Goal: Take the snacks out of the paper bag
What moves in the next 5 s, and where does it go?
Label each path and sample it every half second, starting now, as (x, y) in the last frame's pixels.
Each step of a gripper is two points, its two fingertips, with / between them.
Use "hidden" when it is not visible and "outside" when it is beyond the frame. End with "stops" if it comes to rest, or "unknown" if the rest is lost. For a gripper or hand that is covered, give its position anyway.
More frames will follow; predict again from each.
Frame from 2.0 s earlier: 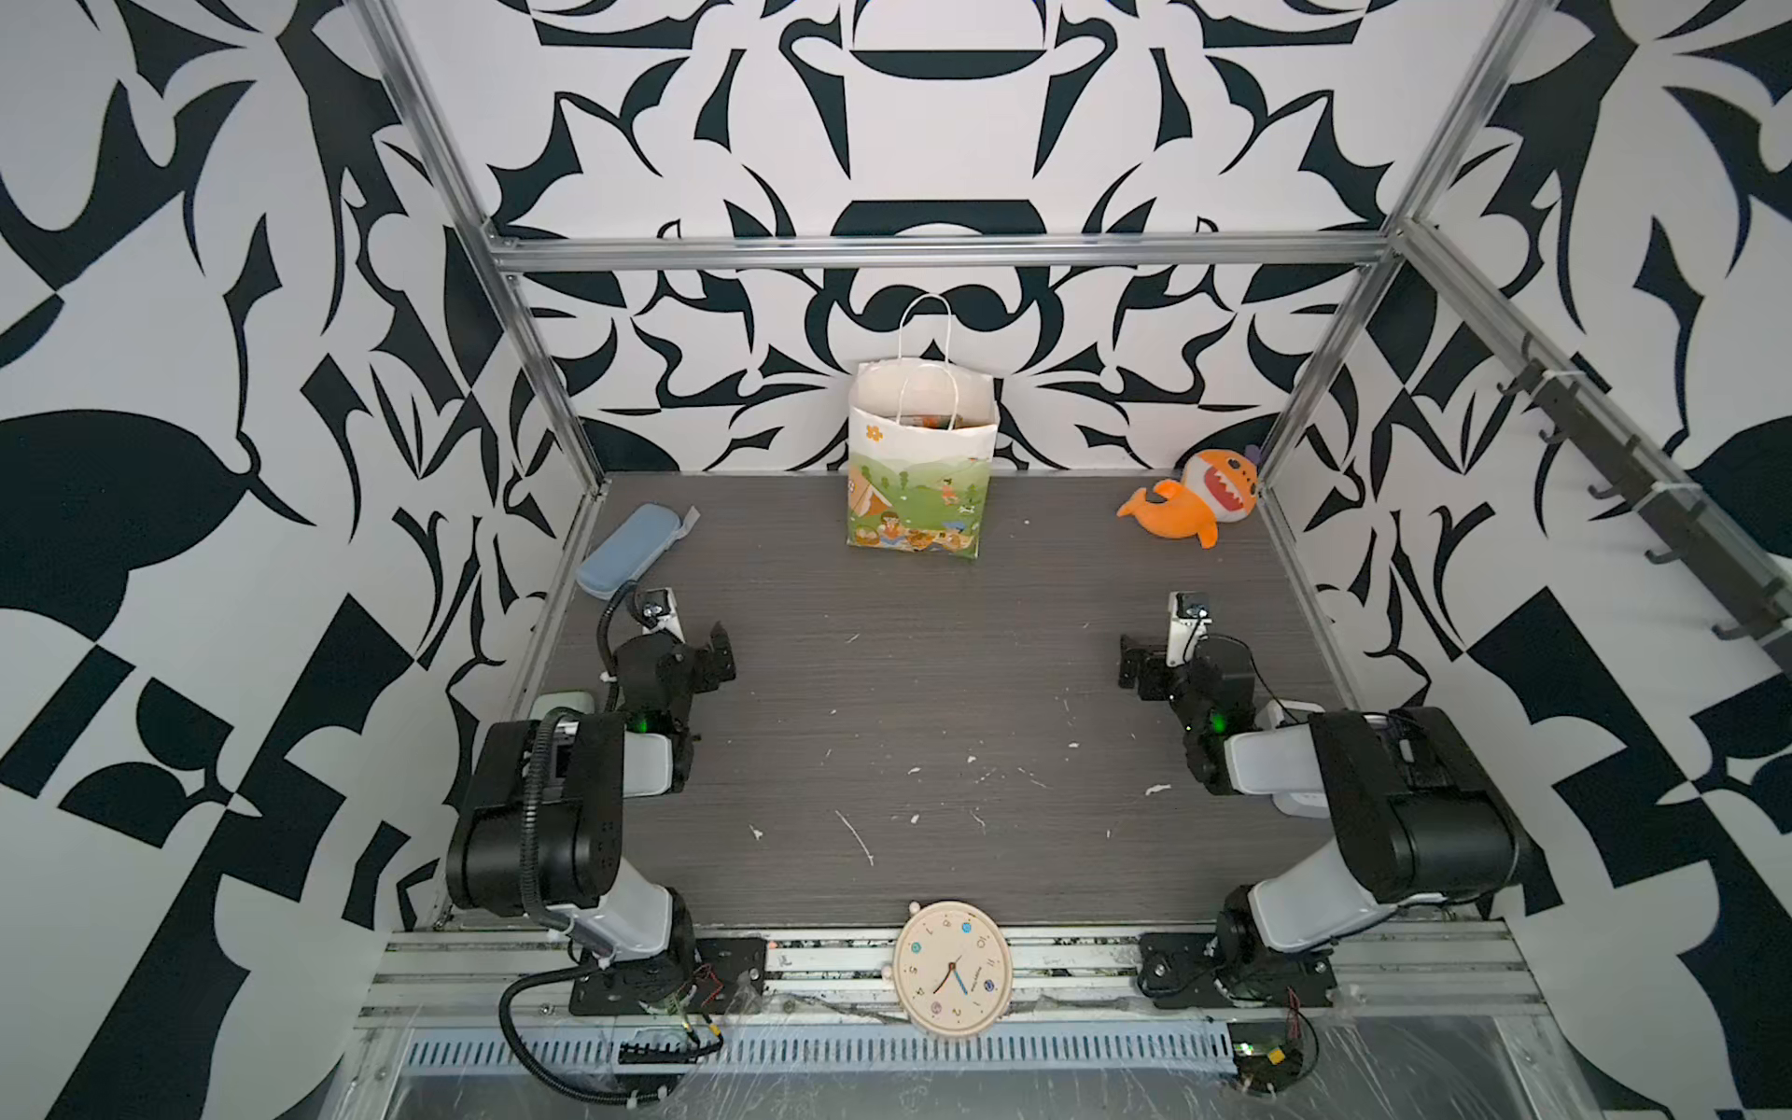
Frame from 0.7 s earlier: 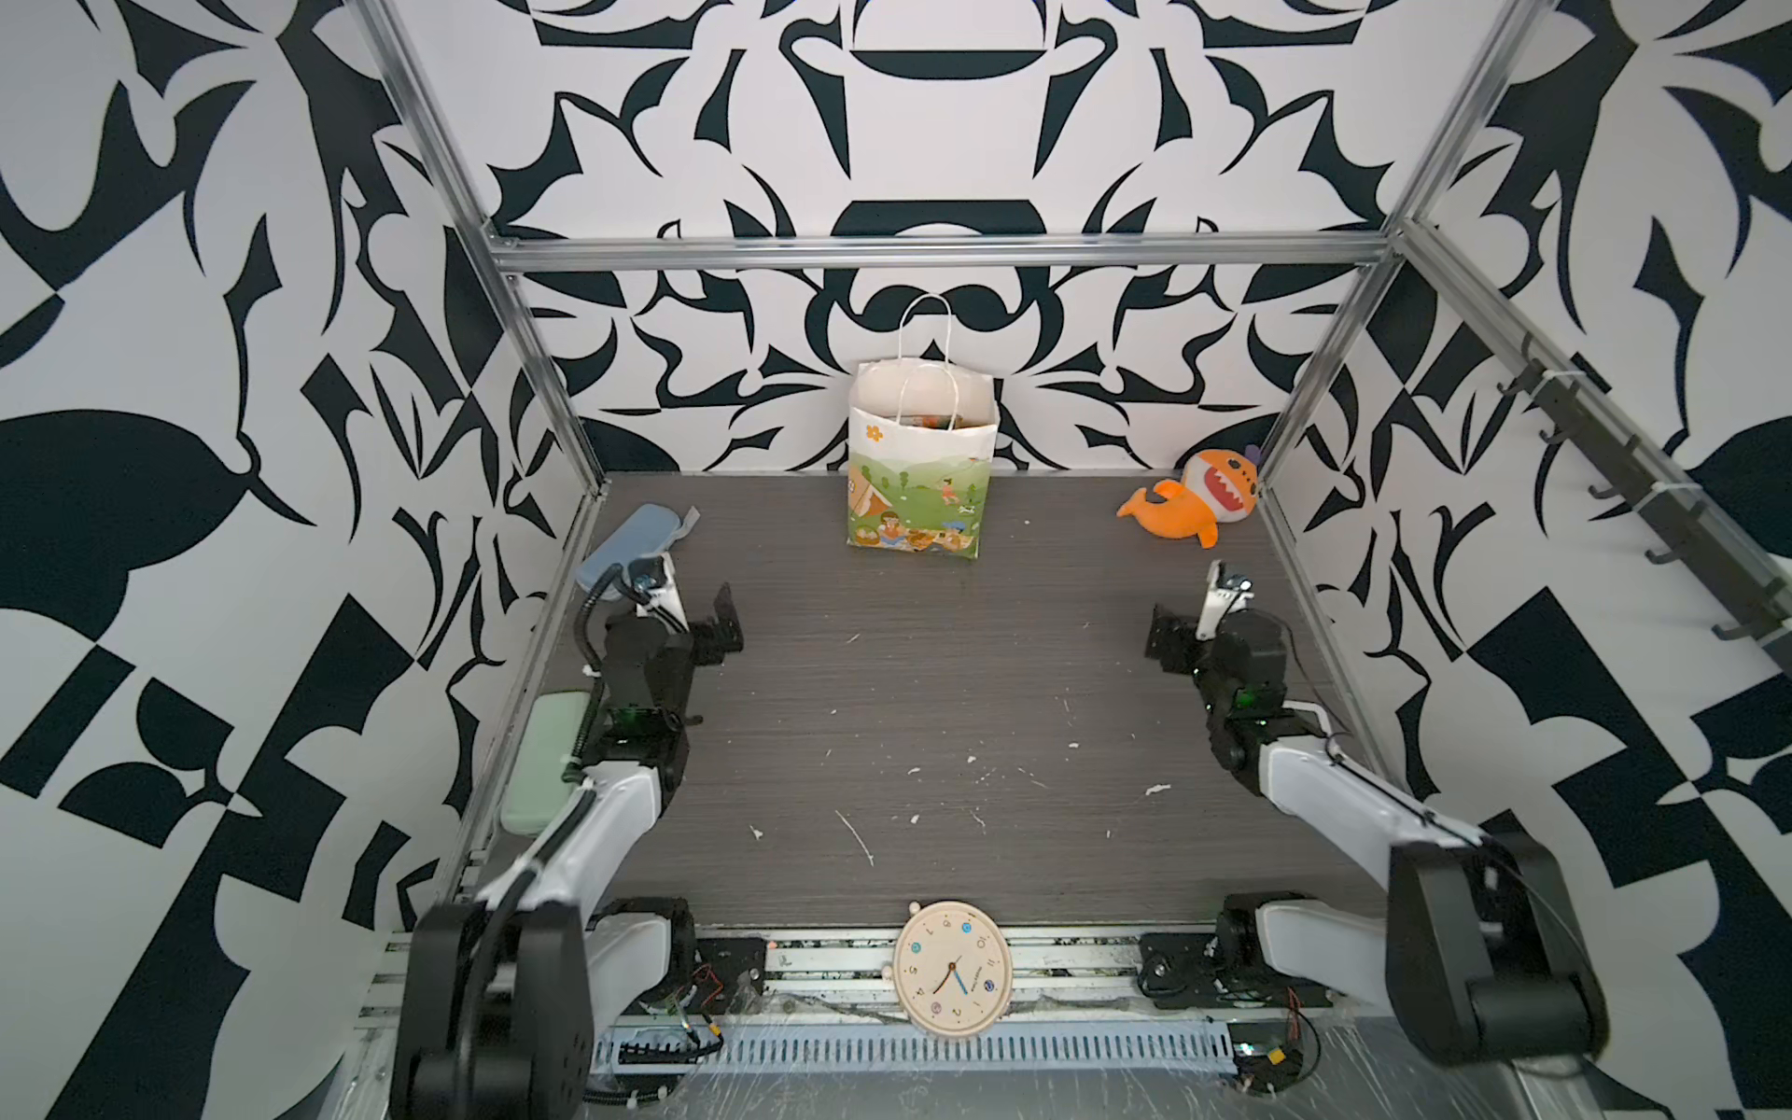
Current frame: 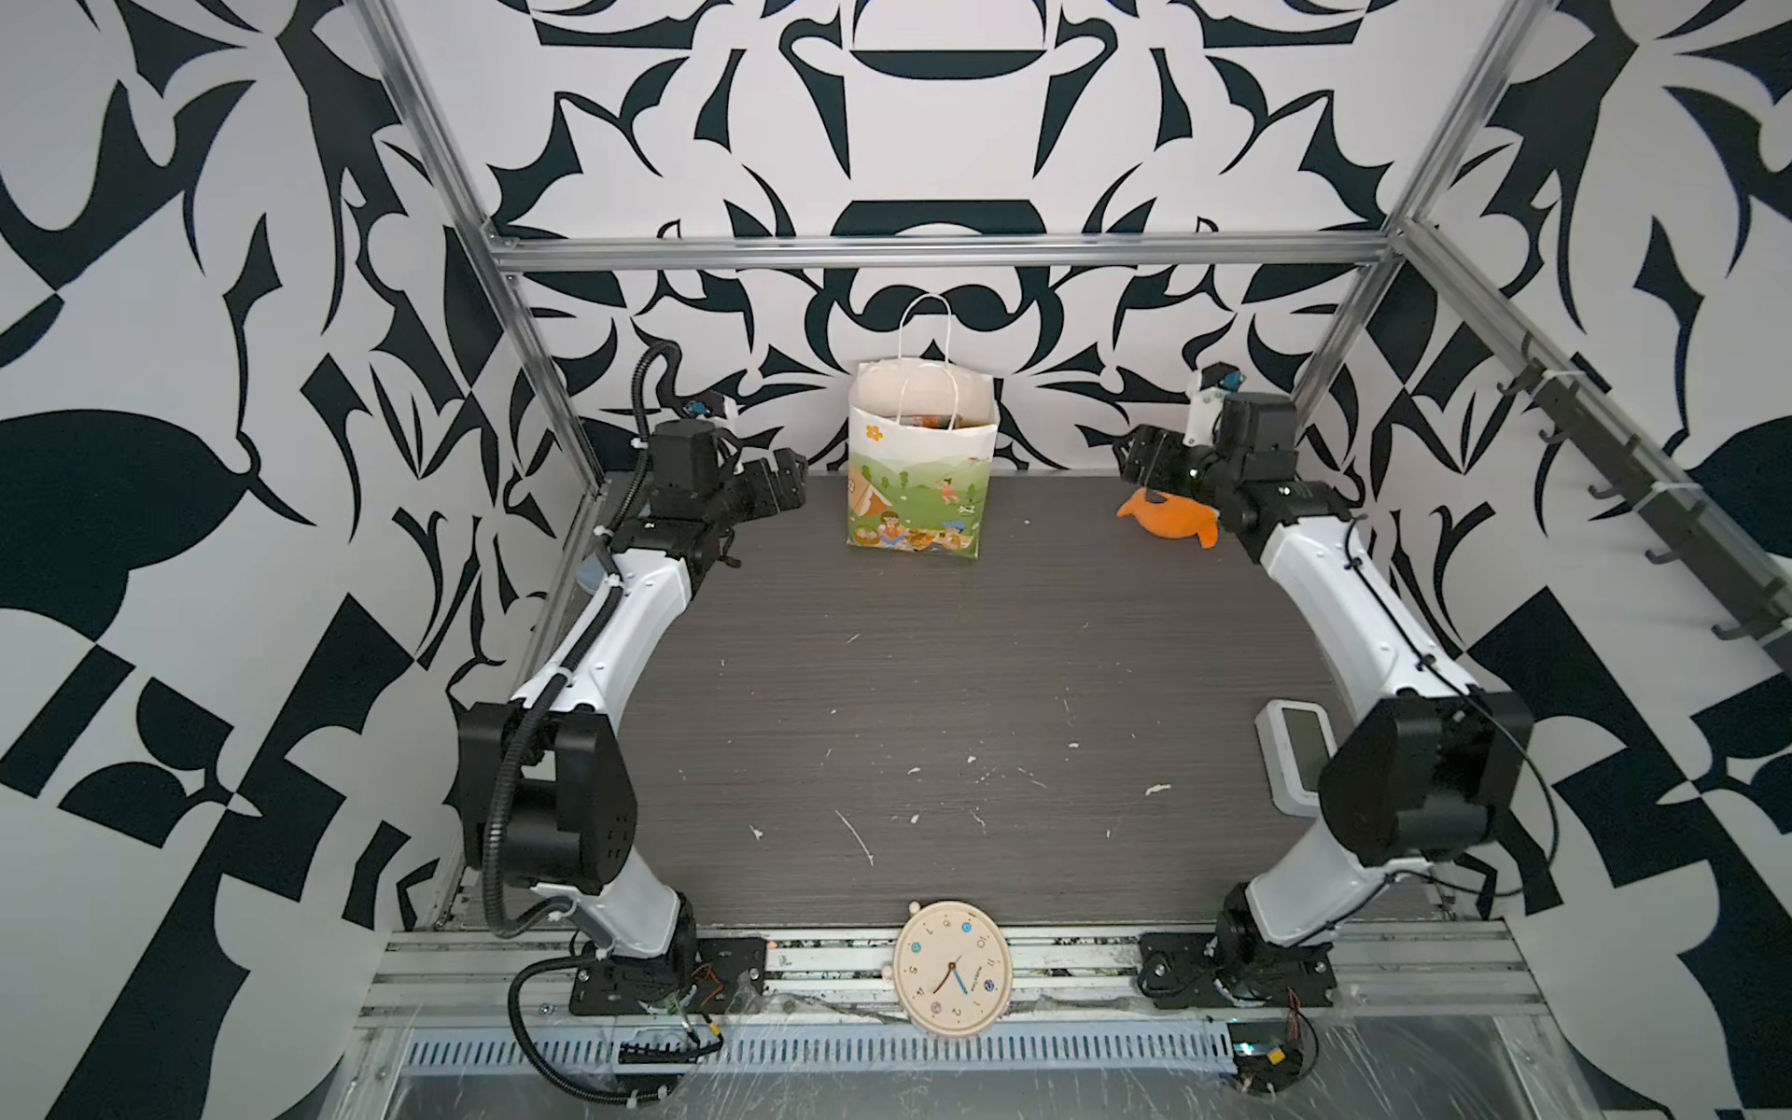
robot's left gripper: (739, 474)/(804, 461) (764, 477)/(826, 467) (762, 503)/(825, 495) (760, 505)/(823, 497) (755, 501)/(819, 493) (744, 497)/(812, 491) (740, 482)/(810, 478) (740, 481)/(809, 479) (746, 455)/(784, 447) (797, 463)/(833, 457) (823, 482)/(858, 478)
robot's right gripper: (1114, 444)/(1166, 457) (991, 399)/(1029, 409) (969, 416)/(990, 425) (973, 411)/(975, 412) (970, 413)/(971, 414) (966, 425)/(967, 426) (968, 450)/(969, 451) (980, 457)/(981, 458) (1052, 417)/(1055, 420) (990, 459)/(993, 462) (953, 470)/(960, 476)

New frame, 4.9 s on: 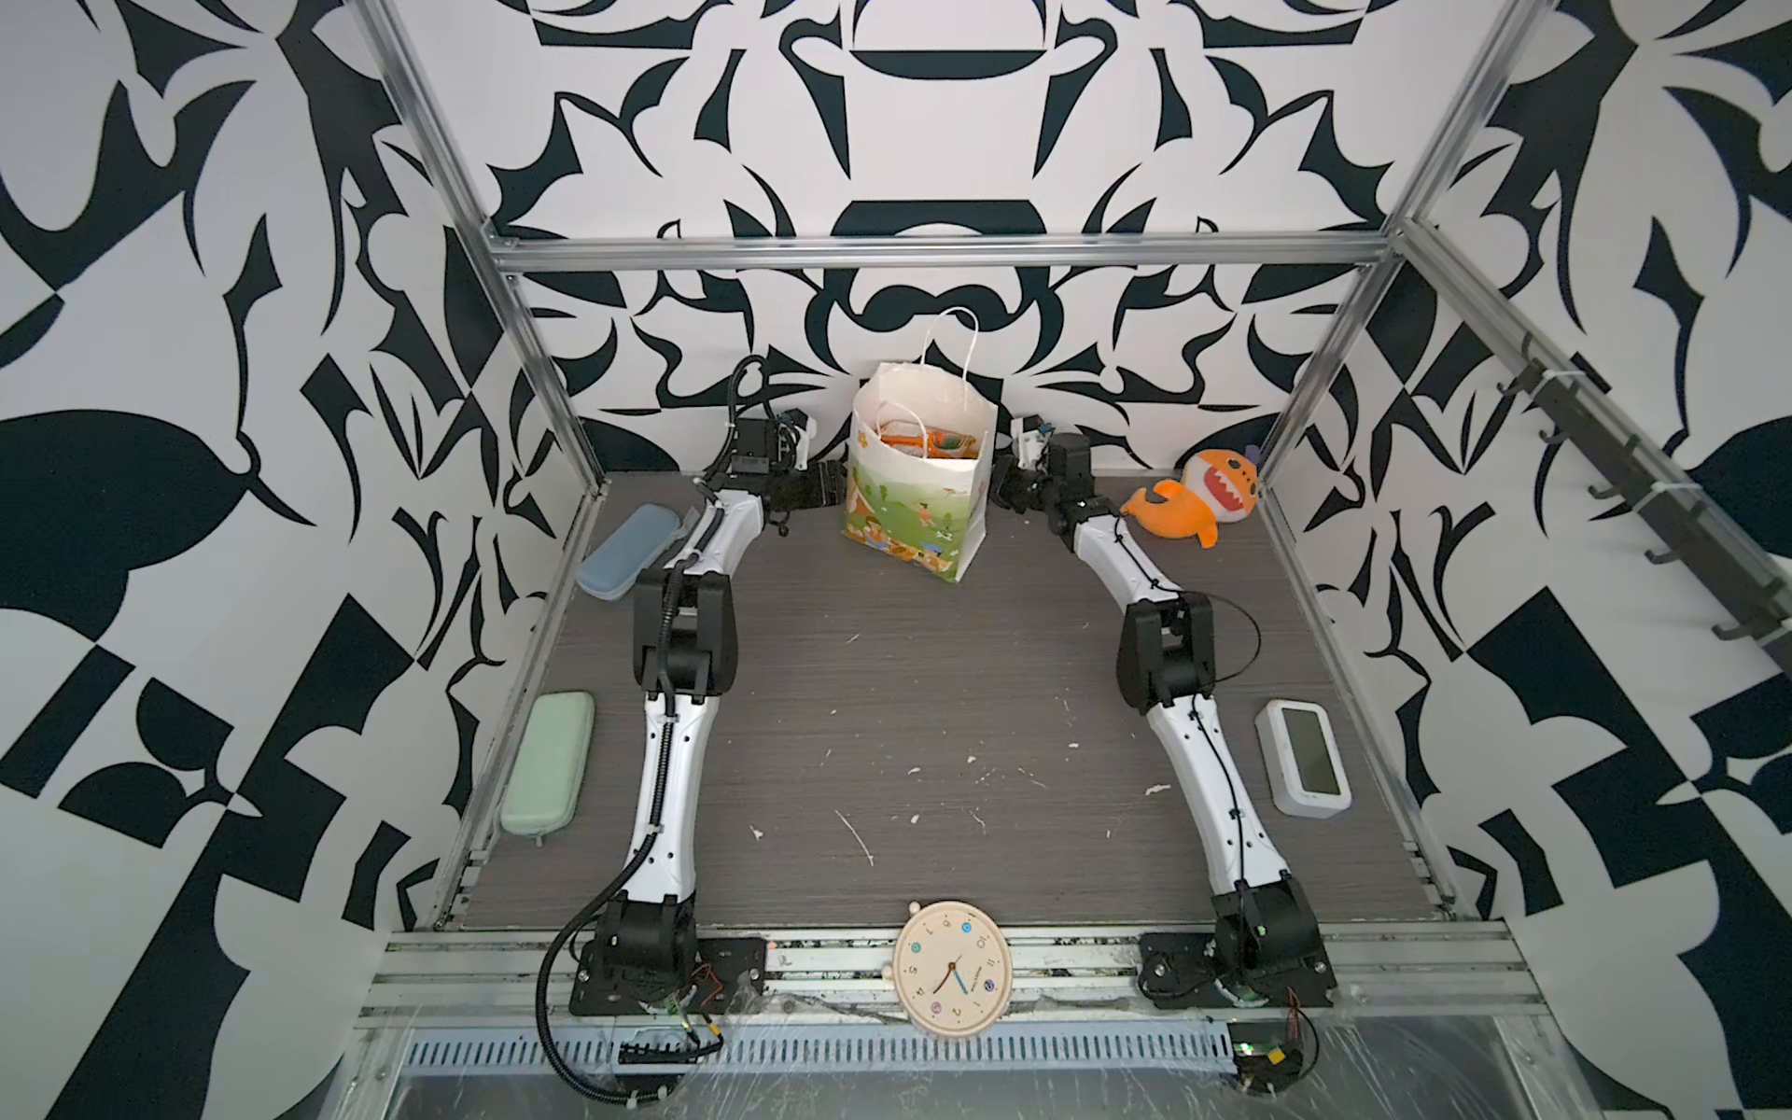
printed paper bag: (918, 470) (914, 498) (909, 526) (902, 571) (904, 596) (904, 596) (904, 596) (904, 596) (905, 599) (909, 615) (913, 630)
orange and white snack packet: (924, 456) (917, 484) (910, 512) (899, 560) (896, 585) (896, 585) (896, 585) (896, 585) (896, 589) (896, 610) (896, 630)
yellow snack packet: (930, 473) (925, 502) (920, 532) (916, 574) (918, 596) (918, 596) (918, 596) (918, 596) (918, 600) (918, 619) (918, 638)
robot's left gripper: (822, 483)/(857, 479) (817, 495)/(852, 494) (810, 520)/(845, 519) (804, 545)/(840, 545) (778, 564)/(822, 567) (740, 444)/(810, 462) (815, 421)/(862, 446) (856, 460)/(892, 492) (876, 493)/(887, 506) (886, 512)/(887, 514) (880, 546)/(881, 548)
robot's right gripper: (954, 471)/(962, 476) (937, 494)/(942, 499) (904, 519)/(908, 523) (878, 556)/(880, 558) (869, 549)/(873, 550) (968, 430)/(986, 432) (941, 489)/(972, 480) (902, 550)/(935, 542) (920, 529)/(955, 523) (920, 536)/(956, 531) (920, 609)/(954, 600)

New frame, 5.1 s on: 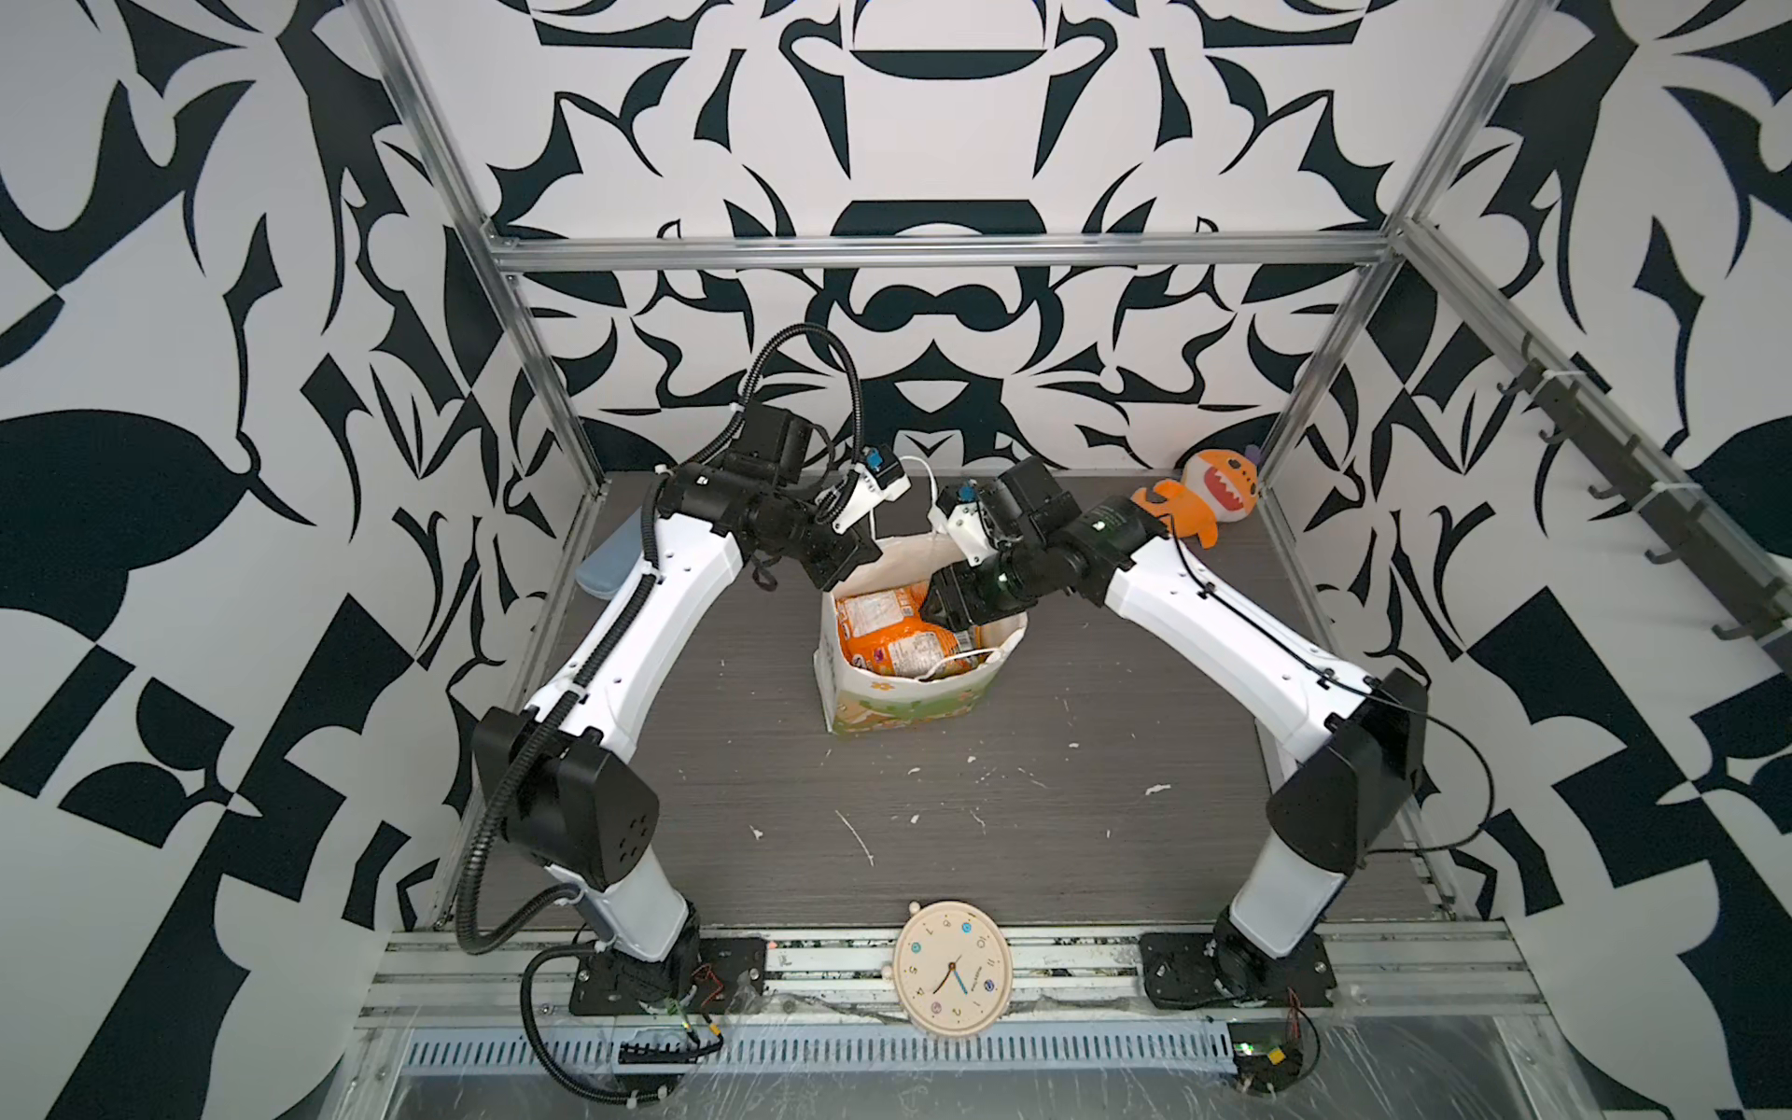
printed paper bag: (913, 636) (918, 644) (916, 644) (913, 644) (915, 642) (909, 648) (908, 651) (908, 640) (899, 623) (870, 577) (881, 608)
orange and white snack packet: (899, 636) (902, 644) (907, 650) (907, 647) (905, 647) (907, 645) (906, 644) (900, 643) (891, 636) (867, 594) (884, 625)
yellow snack packet: (918, 644) (918, 647) (921, 647) (919, 647) (918, 645) (914, 646) (912, 646) (908, 641) (897, 628) (867, 580) (889, 603)
robot's left gripper: (877, 553)/(878, 555) (885, 566)/(886, 569) (884, 566)/(886, 569) (883, 563)/(885, 565) (883, 561)/(884, 563) (878, 564)/(880, 567) (875, 570)/(876, 572) (865, 547)/(867, 550) (848, 525)/(850, 527) (829, 484)/(831, 486) (839, 540)/(841, 542)
robot's right gripper: (923, 614)/(956, 605) (926, 609)/(974, 597) (902, 624)/(925, 616) (902, 623)/(903, 623) (905, 610)/(945, 597) (885, 614)/(915, 604) (882, 611)/(884, 611) (877, 619)/(878, 618) (902, 588)/(908, 585) (894, 518)/(903, 516) (888, 567)/(909, 558)

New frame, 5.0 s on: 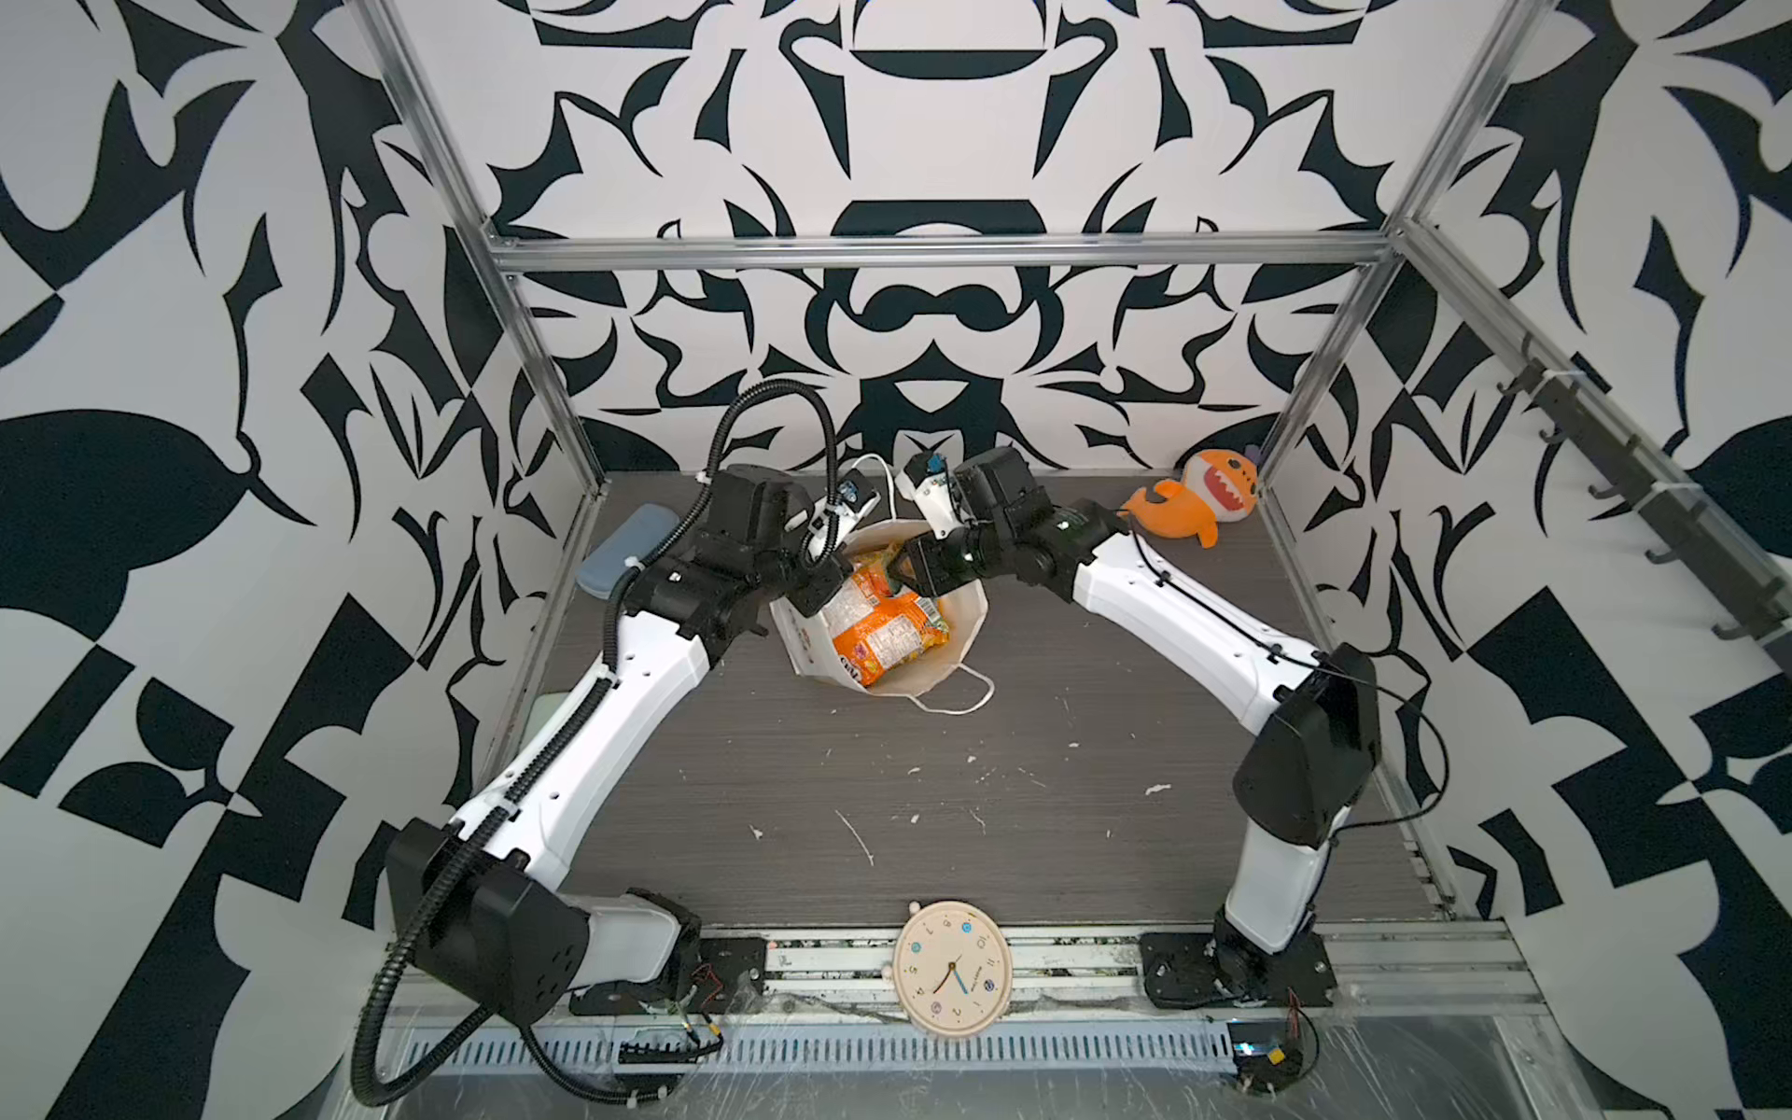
robot's right gripper: (888, 571)/(909, 562) (892, 611)/(945, 586) (870, 603)/(905, 589) (878, 600)/(892, 594) (904, 615)/(928, 601) (892, 615)/(945, 589) (886, 606)/(909, 596) (894, 600)/(895, 600) (894, 591)/(895, 590) (901, 583)/(909, 579) (886, 602)/(943, 582)

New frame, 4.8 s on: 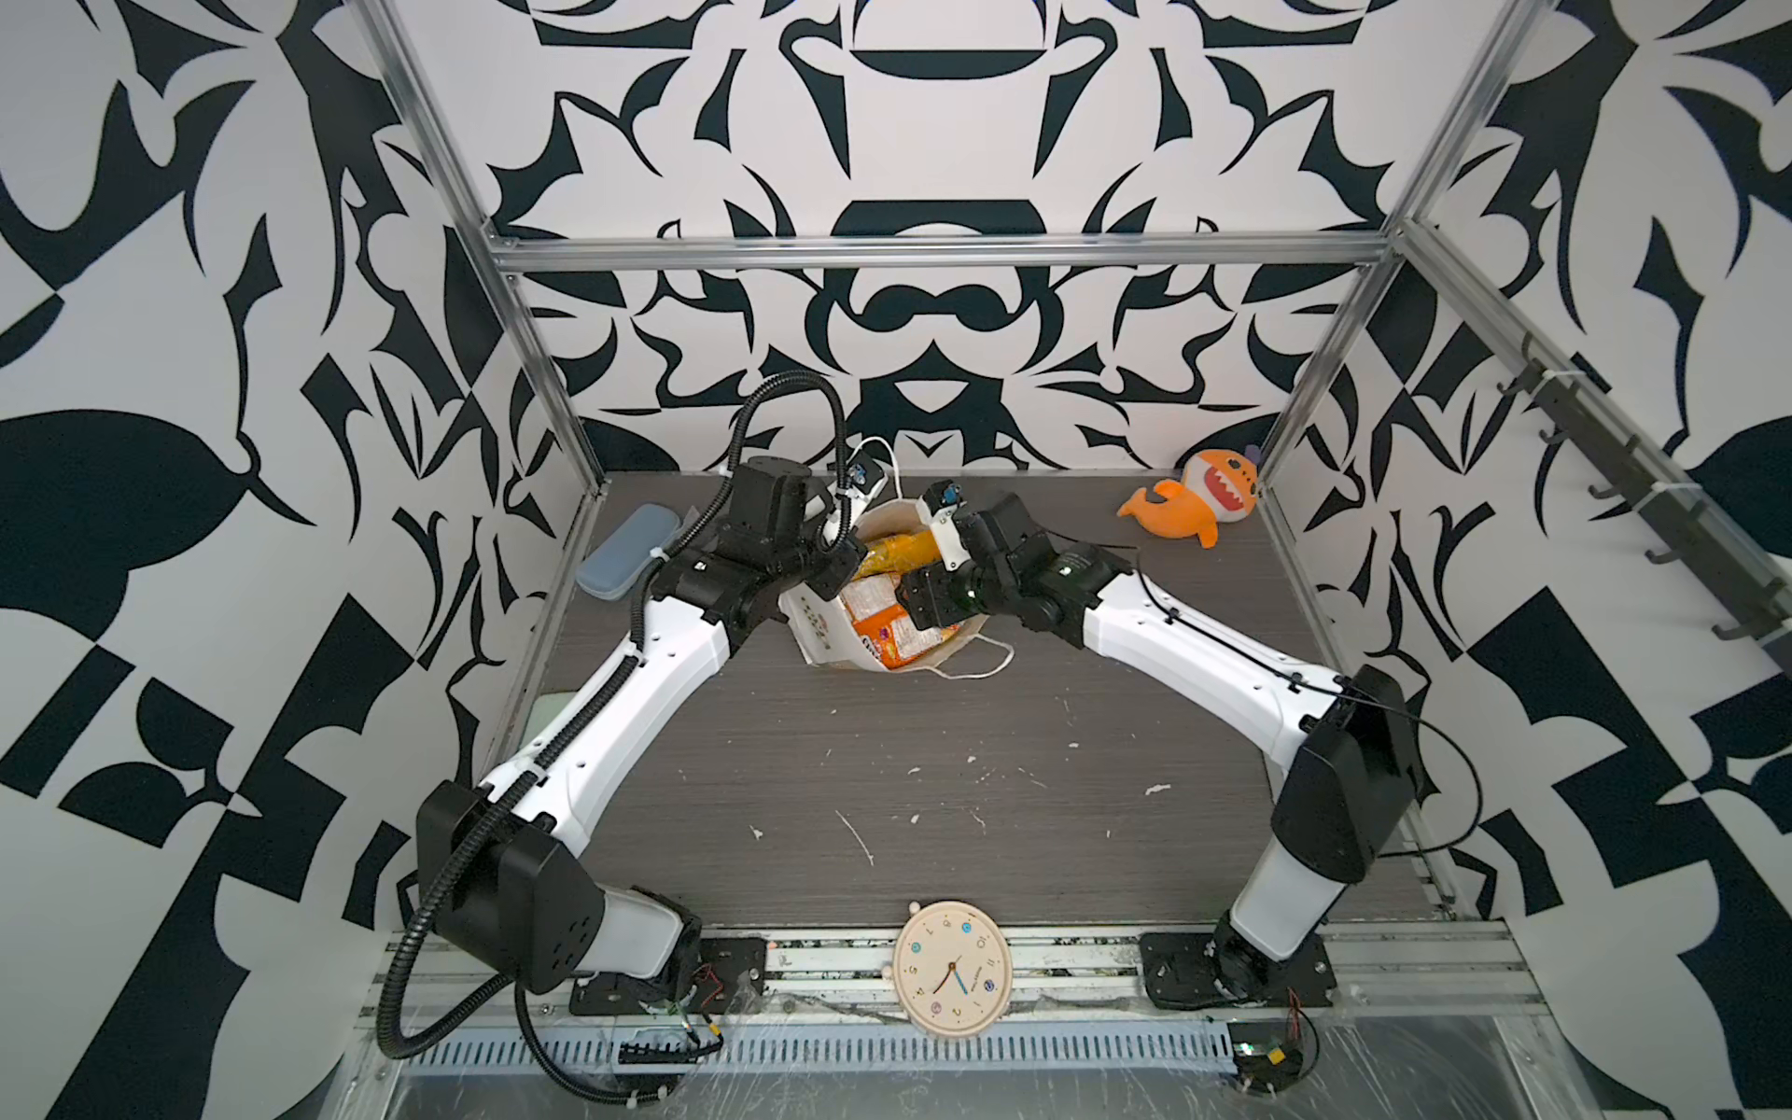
orange and white snack packet: (899, 622) (896, 616) (895, 611) (892, 597) (907, 573) (1005, 512) (1079, 536) (1089, 569) (1071, 584) stops
robot's right gripper: (895, 596)/(948, 576) (877, 587)/(904, 580) (893, 582)/(894, 582) (900, 559)/(901, 559) (924, 527)/(925, 527) (1020, 473)/(1021, 473) (1130, 503)/(1132, 503) (1100, 557)/(1101, 557) (1099, 548)/(1115, 552) (1078, 590)/(1087, 591) (1079, 575)/(1115, 582)

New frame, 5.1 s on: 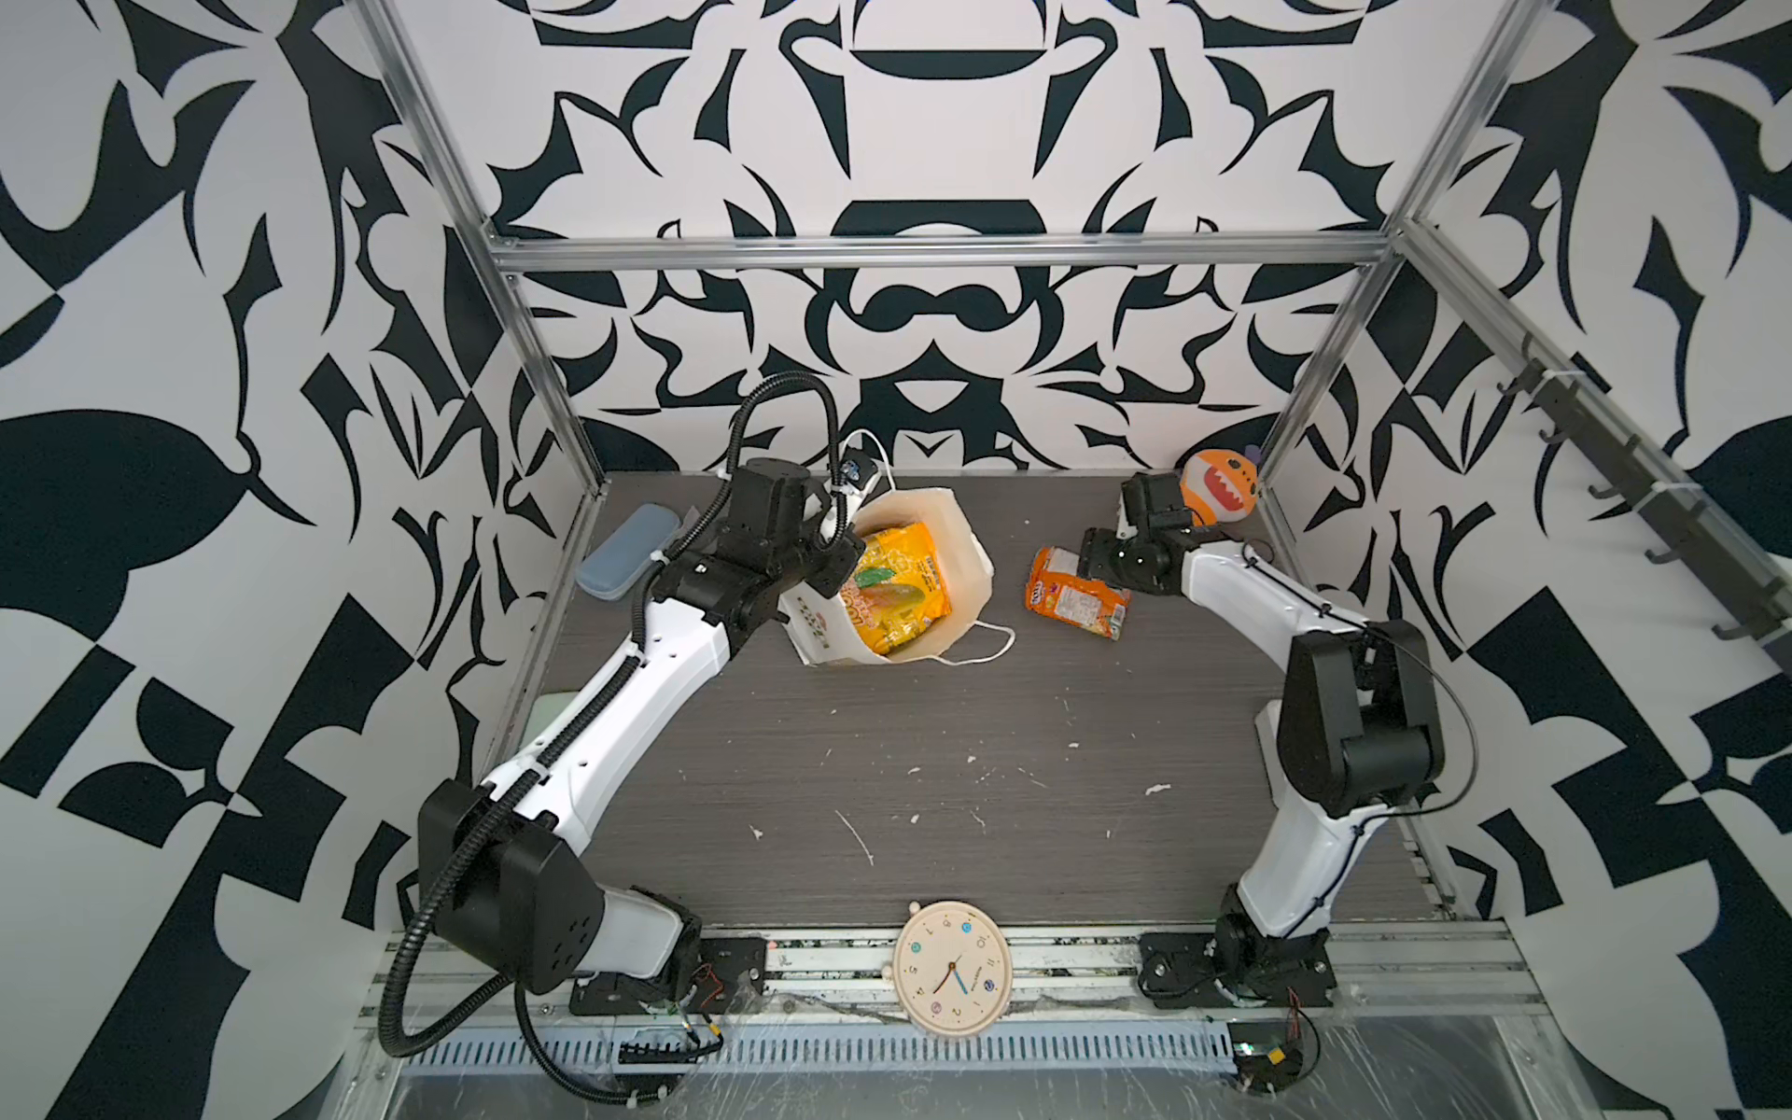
robot's right gripper: (1083, 561)/(1128, 571) (1090, 591)/(1133, 607) (1075, 569)/(1113, 576) (1092, 542)/(1126, 552) (1112, 623)/(1122, 628) (1103, 608)/(1114, 614) (1090, 605)/(1102, 612) (1066, 605)/(1078, 612) (1062, 594)/(1078, 602) (996, 513)/(1021, 505) (903, 613)/(936, 599)

